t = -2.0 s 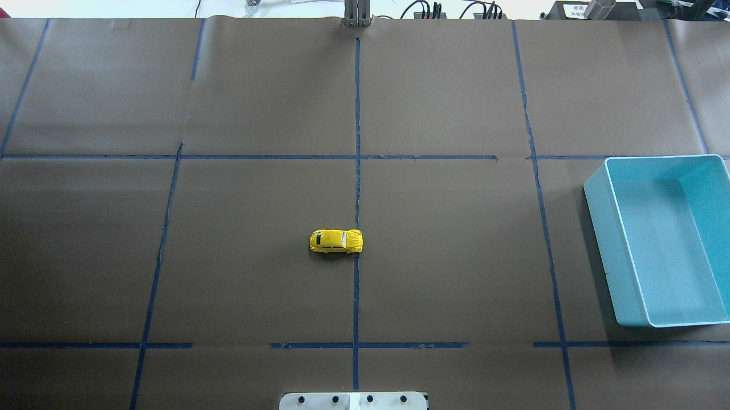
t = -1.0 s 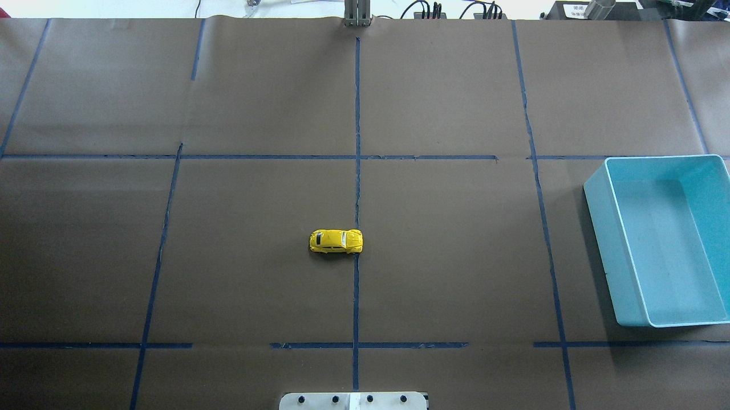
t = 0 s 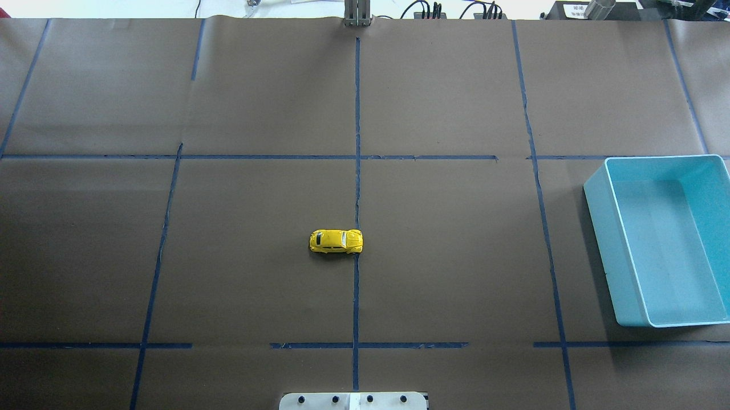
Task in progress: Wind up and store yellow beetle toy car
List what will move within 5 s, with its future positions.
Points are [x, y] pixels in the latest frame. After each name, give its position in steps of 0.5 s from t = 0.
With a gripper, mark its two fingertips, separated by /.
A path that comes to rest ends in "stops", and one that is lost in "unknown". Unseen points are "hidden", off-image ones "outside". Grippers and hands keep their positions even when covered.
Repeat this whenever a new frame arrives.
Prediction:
robot's left gripper: outside outside [90, 137]/[116, 177] [195, 196]/[201, 242] [260, 200]/[255, 246] [301, 209]/[299, 253] [324, 211]/[323, 253] [332, 218]/[330, 259] [337, 219]/[334, 259] [341, 220]/[339, 256] [342, 229]/[341, 253]

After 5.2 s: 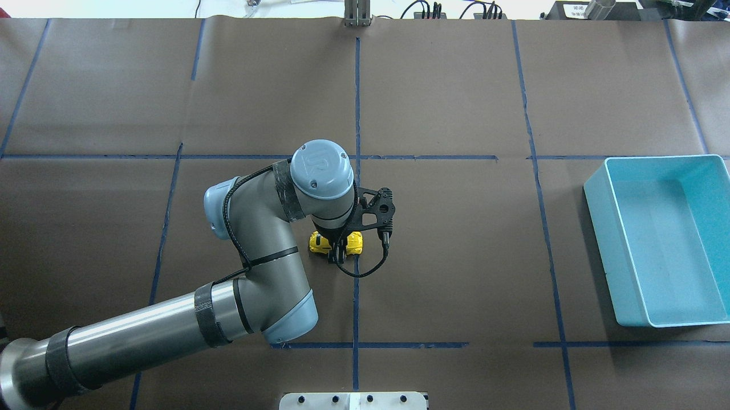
yellow beetle toy car: [335, 243] [334, 239] [335, 237] [339, 233] [332, 230] [299, 226] [255, 222] [348, 235] [510, 257] [573, 266] [573, 266]
robot's left gripper: [342, 232]/[341, 254] [341, 231]/[340, 250] [342, 227]/[340, 247] [347, 223]/[346, 242] [340, 218]/[338, 238] [312, 214]/[310, 233] [257, 206]/[252, 231] [210, 191]/[203, 231] [188, 180]/[188, 217] [124, 158]/[136, 188] [14, 136]/[42, 156]

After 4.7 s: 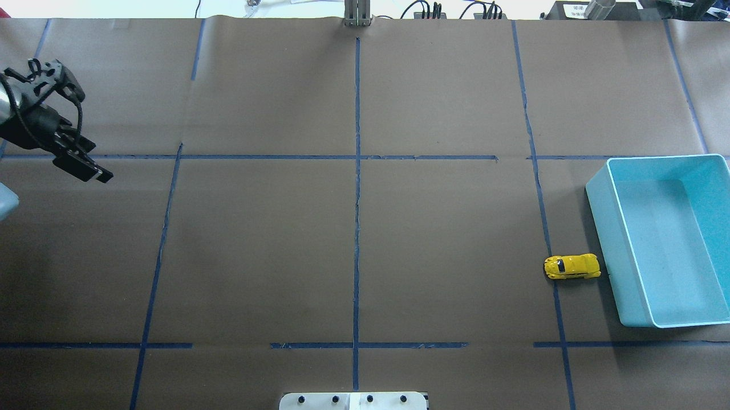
robot's left gripper: [90, 150]/[107, 177] outside/[11, 150] outside outside outside outside stops
robot's right gripper: outside outside outside outside outside [667, 231]/[691, 198] [592, 285]/[598, 241] [583, 297]/[575, 251] [581, 293]/[571, 250] stops

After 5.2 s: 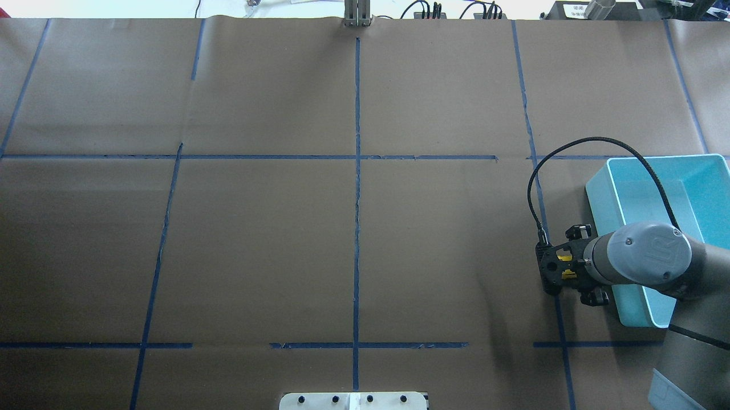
yellow beetle toy car: [573, 266] [573, 263] [584, 238] [618, 221] [661, 218] [687, 219] [670, 232] [662, 241] [659, 246] stops
robot's right gripper: [576, 287]/[568, 252] [576, 273]/[571, 253] [587, 250]/[585, 228] [619, 232]/[618, 209] [671, 232]/[668, 209] [690, 230]/[686, 209] [672, 243]/[669, 223] [665, 251]/[661, 232] [662, 256]/[657, 236] [661, 261]/[652, 223] [691, 244]/[688, 199]

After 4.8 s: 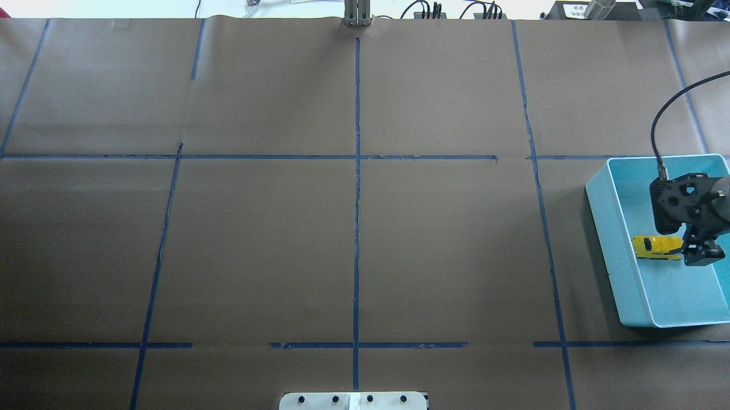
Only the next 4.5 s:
robot's right gripper: [673, 254]/[665, 209] outside outside outside outside outside outside outside stops

